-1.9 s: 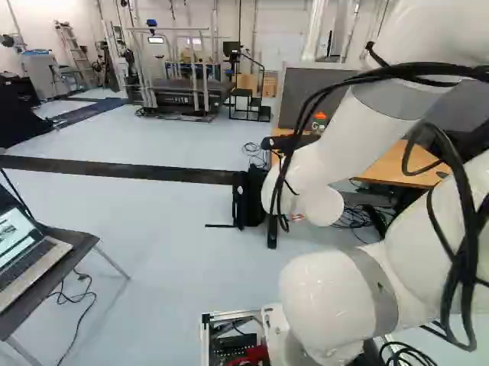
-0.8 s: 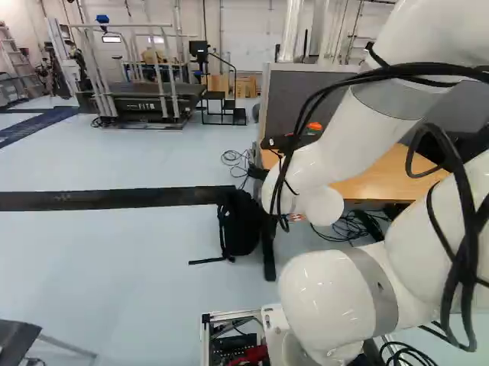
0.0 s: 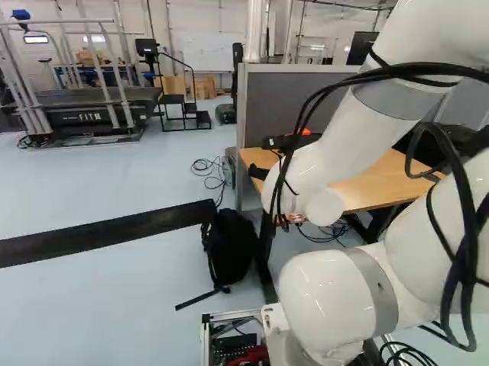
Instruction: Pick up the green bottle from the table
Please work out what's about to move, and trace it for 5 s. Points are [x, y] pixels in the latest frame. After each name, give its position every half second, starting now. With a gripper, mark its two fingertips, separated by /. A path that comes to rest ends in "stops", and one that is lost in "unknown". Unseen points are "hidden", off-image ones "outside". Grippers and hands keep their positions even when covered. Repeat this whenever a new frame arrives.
robot's right gripper: [253, 166]/[286, 164] [250, 163]/[282, 162] [247, 157]/[278, 157] [247, 151]/[277, 155] [249, 148]/[277, 156] [253, 143]/[280, 155] [258, 145]/[285, 157] [268, 151]/[296, 158] [271, 150]/[296, 156] [275, 146]/[297, 155] [282, 144]/[301, 155]

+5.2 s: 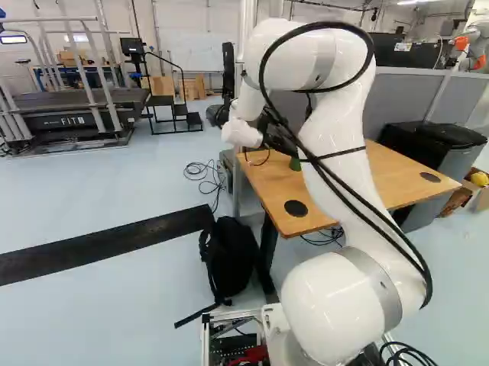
robot's right gripper: [284, 143]/[303, 155] [290, 143]/[306, 156] [294, 140]/[307, 154] [298, 142]/[307, 152] [296, 144]/[303, 151] [292, 147]/[300, 153] [293, 141]/[301, 147] [298, 137]/[309, 142] [303, 137]/[316, 143] [304, 142]/[319, 147] [303, 142]/[319, 147]

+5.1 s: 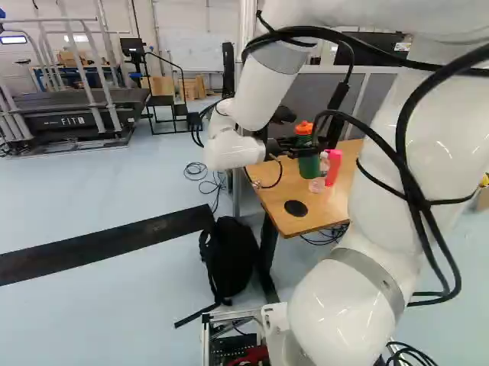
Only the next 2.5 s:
robot's right gripper: [303, 141]/[318, 146] [302, 138]/[317, 143] [299, 135]/[314, 139] [293, 132]/[309, 136] [284, 133]/[300, 136] [275, 140]/[291, 142]

